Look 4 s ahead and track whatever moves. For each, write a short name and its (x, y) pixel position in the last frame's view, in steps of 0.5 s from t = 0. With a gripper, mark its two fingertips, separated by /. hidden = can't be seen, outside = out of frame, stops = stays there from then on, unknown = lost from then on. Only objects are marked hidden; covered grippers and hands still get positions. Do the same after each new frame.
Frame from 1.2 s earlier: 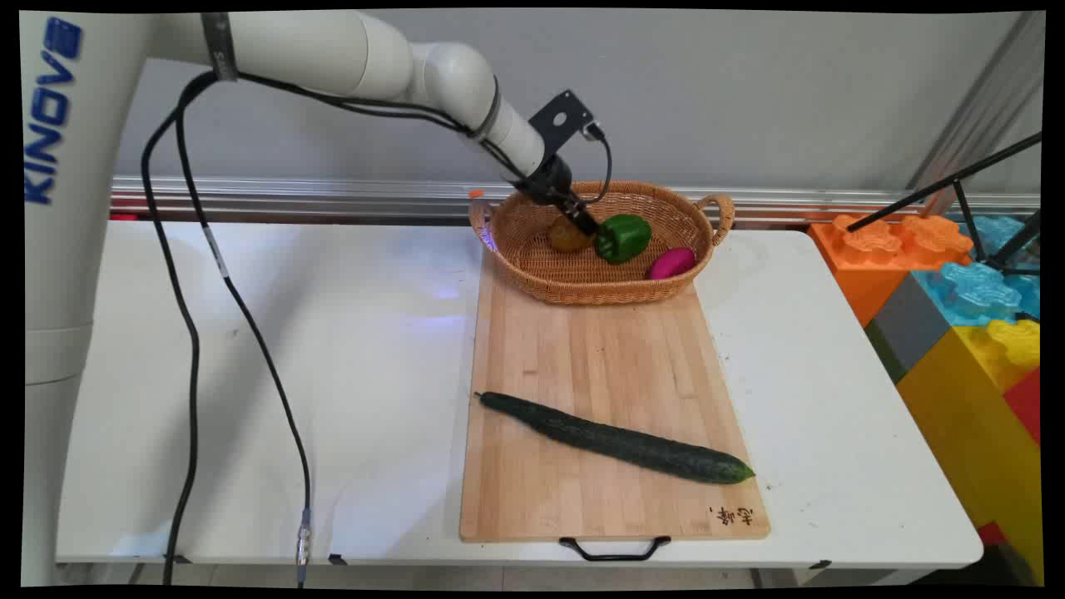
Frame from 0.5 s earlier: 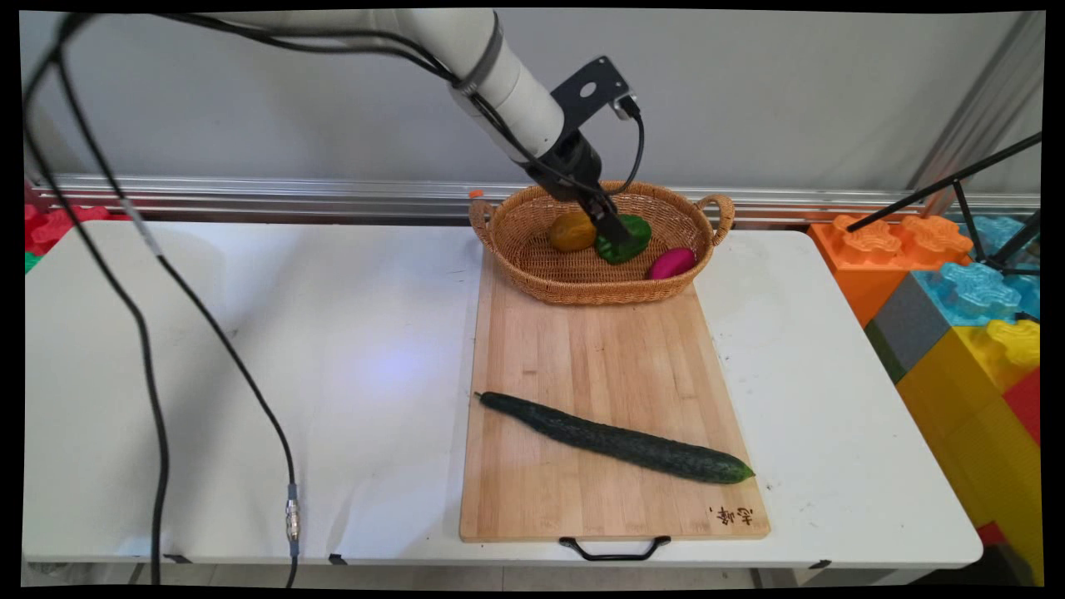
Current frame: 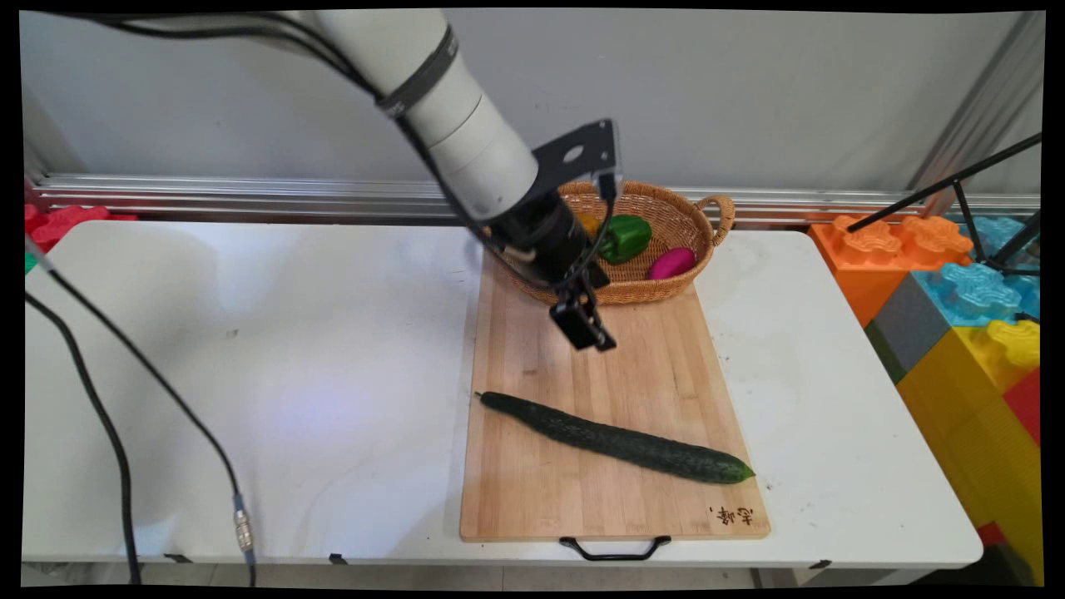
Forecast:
dark green cucumber: (616, 443) (616, 443) (616, 443) (616, 443) (619, 443) (634, 426) (669, 336) (643, 291) (616, 246)
black robot gripper: (607, 346)/(602, 283) (595, 403)/(593, 343) (584, 456)/(585, 399) (584, 473)/(587, 418) (585, 461)/(590, 425) (599, 442)/(603, 408) (631, 349)/(631, 318) (613, 305)/(612, 278) (595, 261)/(593, 237)

